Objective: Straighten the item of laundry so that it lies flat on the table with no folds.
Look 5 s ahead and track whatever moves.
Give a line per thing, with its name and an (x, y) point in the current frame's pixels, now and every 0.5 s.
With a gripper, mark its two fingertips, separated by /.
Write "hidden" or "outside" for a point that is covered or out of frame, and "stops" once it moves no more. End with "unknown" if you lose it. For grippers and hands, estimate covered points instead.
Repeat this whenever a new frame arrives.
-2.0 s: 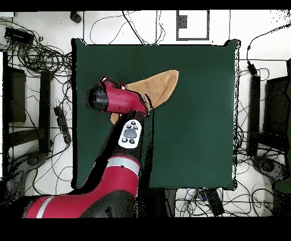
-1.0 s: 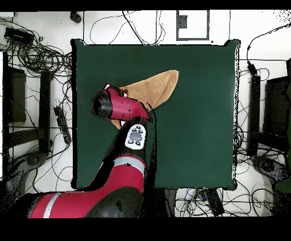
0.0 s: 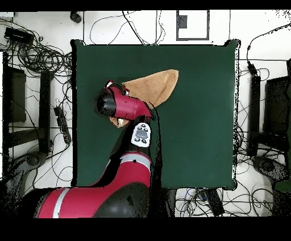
tan towel: (139, 96) (139, 96) (138, 95) (138, 92) (137, 90) (137, 90) (137, 90) (137, 89) (137, 88) (136, 87) (134, 84)
gripper: (121, 84)/(121, 84) (122, 83)/(122, 83) (113, 80)/(121, 84) (113, 72)/(120, 76) (117, 69)/(117, 69) (117, 69)/(117, 69) (120, 69)/(120, 69) (119, 67)/(119, 67) (119, 65)/(119, 65) (119, 61)/(119, 61) (119, 55)/(119, 55)

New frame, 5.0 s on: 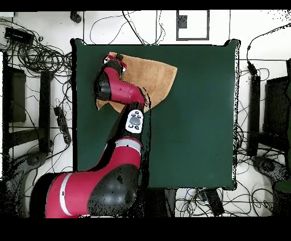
gripper: (119, 53)/(119, 53) (118, 46)/(118, 46) (118, 45)/(118, 45) (118, 47)/(118, 47) (118, 46)/(118, 46) (118, 28)/(118, 28) (141, 40)/(141, 40) (175, 54)/(175, 54) (173, 69)/(173, 69) (164, 81)/(164, 81) (158, 88)/(158, 88)

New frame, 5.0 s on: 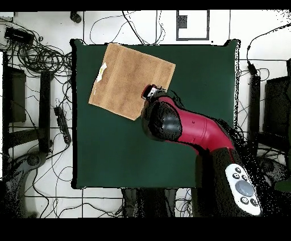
gripper: (159, 88)/(159, 88) (152, 92)/(152, 92) (143, 103)/(143, 103) (139, 105)/(139, 105) (140, 105)/(140, 105) (163, 120)/(163, 120) (189, 136)/(189, 136) (182, 117)/(183, 117) (166, 106)/(175, 109) (156, 108)/(165, 111) (138, 113)/(146, 115)

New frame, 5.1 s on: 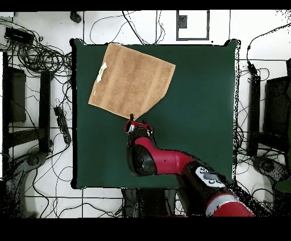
gripper: (133, 115)/(141, 117) (128, 122)/(136, 124) (129, 123)/(136, 126) (140, 120)/(147, 124) (150, 113)/(157, 118) (158, 105)/(165, 110) (153, 110)/(160, 116) (132, 111)/(139, 117) (123, 108)/(130, 114) (126, 106)/(132, 112) (142, 107)/(149, 114)

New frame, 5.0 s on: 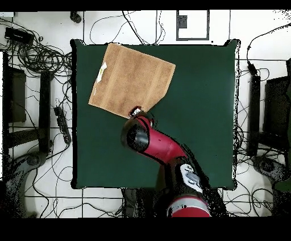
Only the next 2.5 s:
gripper: (145, 107)/(151, 114) (154, 108)/(160, 114) (149, 109)/(155, 115) (145, 109)/(151, 115) (143, 107)/(149, 113) (144, 106)/(150, 112)

